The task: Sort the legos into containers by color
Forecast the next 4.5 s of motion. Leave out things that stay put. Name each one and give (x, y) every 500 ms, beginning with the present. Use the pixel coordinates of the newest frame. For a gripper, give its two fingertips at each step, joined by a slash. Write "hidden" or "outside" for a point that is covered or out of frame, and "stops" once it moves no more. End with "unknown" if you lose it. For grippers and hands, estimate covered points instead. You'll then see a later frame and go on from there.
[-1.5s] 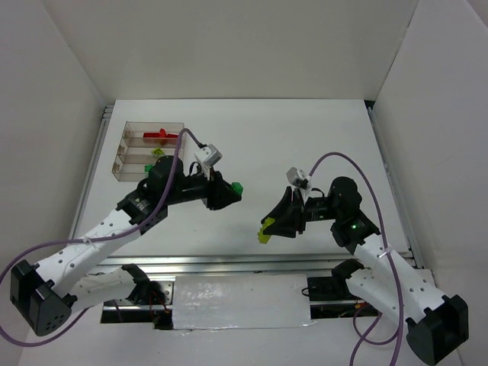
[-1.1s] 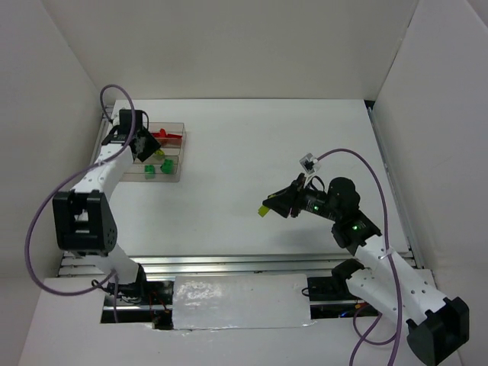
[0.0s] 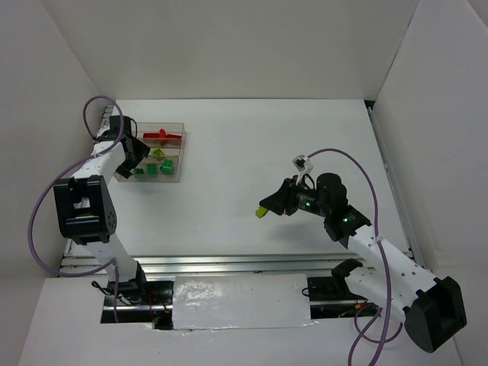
small green lego brick: (138, 171) (124, 174) (122, 174) (122, 174) hidden (122, 174) stops
long lime lego brick: (263, 210) (261, 210) (260, 210) (261, 209) (207, 178) (143, 139) (141, 146) (140, 151) stops
robot's left gripper: (130, 174)/(144, 157) (188, 151)/(204, 143) (255, 201)/(255, 220) (260, 213)/(259, 220) (226, 157)/(233, 158) (137, 140)/(143, 132) (133, 152)/(148, 135) (143, 140)/(169, 127) (97, 190)/(127, 180) (94, 204)/(124, 193)
robot's right gripper: (260, 202)/(266, 200) (258, 200)/(263, 198) (259, 209)/(260, 200) (257, 209)/(257, 201) (266, 189)/(280, 178) (279, 180)/(298, 177) (273, 184)/(293, 180) (307, 170)/(332, 171) (359, 195)/(388, 197) (369, 200)/(397, 203)

